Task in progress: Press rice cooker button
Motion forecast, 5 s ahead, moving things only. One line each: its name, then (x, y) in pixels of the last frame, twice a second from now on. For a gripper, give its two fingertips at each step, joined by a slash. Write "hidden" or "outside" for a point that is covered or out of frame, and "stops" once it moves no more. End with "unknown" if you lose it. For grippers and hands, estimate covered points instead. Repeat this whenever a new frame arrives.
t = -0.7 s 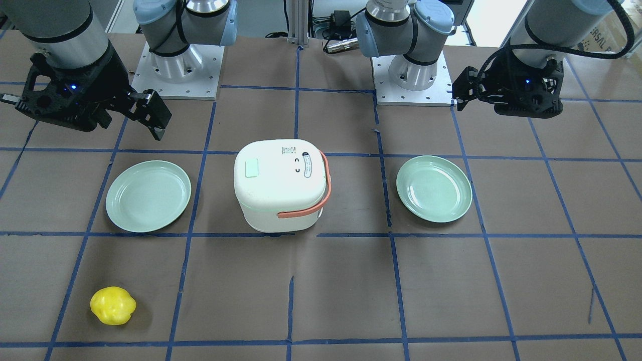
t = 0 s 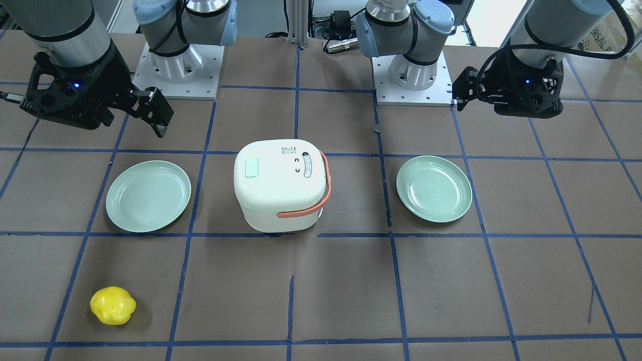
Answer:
robot's right gripper: (162, 133)/(113, 122) (206, 129)/(161, 123) (248, 151)/(213, 147) (251, 159)/(245, 159) (255, 169)/(252, 169) (253, 169)/(250, 169) (253, 169)/(250, 169) (253, 169)/(250, 169) (252, 168)/(248, 168) (241, 169)/(215, 166) (212, 172)/(163, 165)

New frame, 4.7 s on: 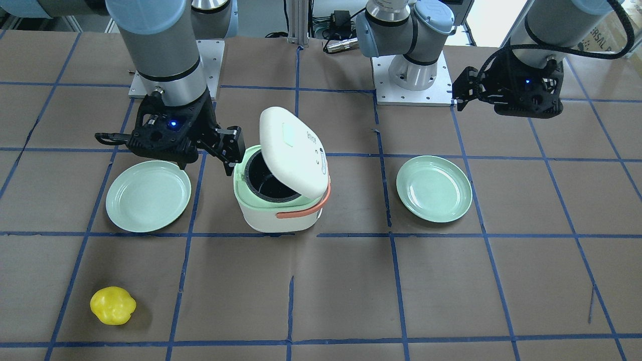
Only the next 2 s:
robot's right gripper: (227, 172)/(187, 166) (201, 171)/(150, 163) (165, 161)/(112, 152) (152, 138)/(100, 129) (171, 129)/(121, 125)

